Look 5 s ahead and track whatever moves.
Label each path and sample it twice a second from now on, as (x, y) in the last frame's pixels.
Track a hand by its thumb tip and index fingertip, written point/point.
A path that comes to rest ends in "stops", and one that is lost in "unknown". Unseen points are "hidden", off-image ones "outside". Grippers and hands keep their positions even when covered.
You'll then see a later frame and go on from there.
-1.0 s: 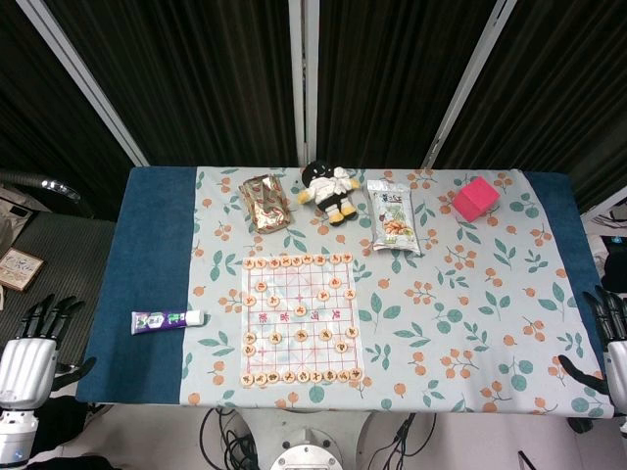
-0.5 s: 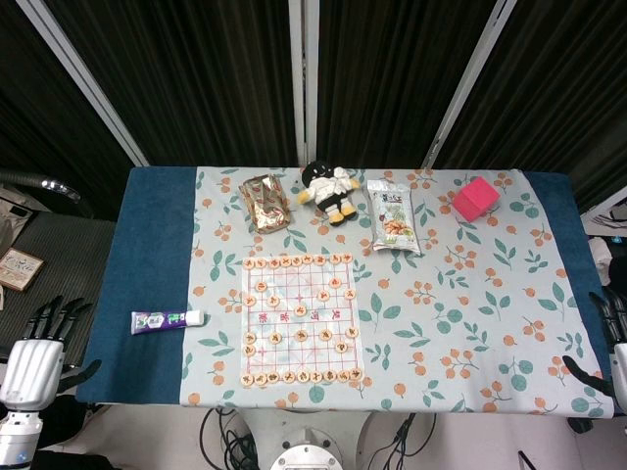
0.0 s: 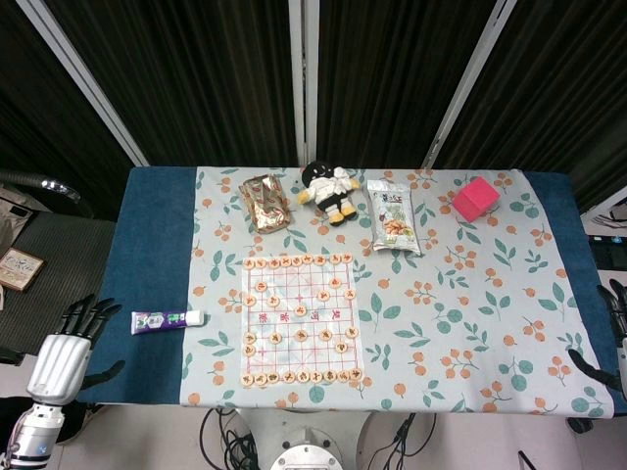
left robot hand: (123, 361)/(122, 305) (159, 371)/(168, 317) (207, 385)/(223, 345) (234, 383)/(258, 344) (236, 376)/(260, 338) (236, 374)/(260, 336) (238, 375)/(262, 336) (236, 371)/(260, 333) (234, 368)/(257, 330) stops
right robot hand: (569, 351)/(598, 286) (572, 349)/(602, 285) (581, 350)/(615, 286) stops

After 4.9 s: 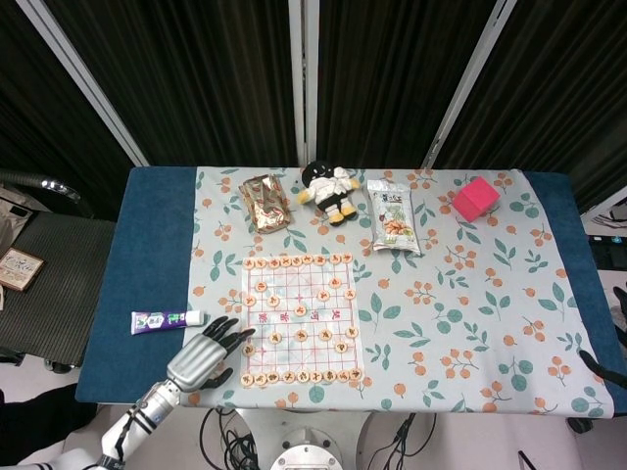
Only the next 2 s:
left robot hand: (232, 369)/(255, 330) (234, 365)/(256, 326) (233, 362)/(255, 323) (223, 358)/(243, 317) (127, 336)/(114, 275)
right robot hand: (580, 352)/(614, 288) (582, 352)/(616, 289) (582, 352)/(616, 289) (583, 352)/(618, 288) (568, 359)/(593, 297)

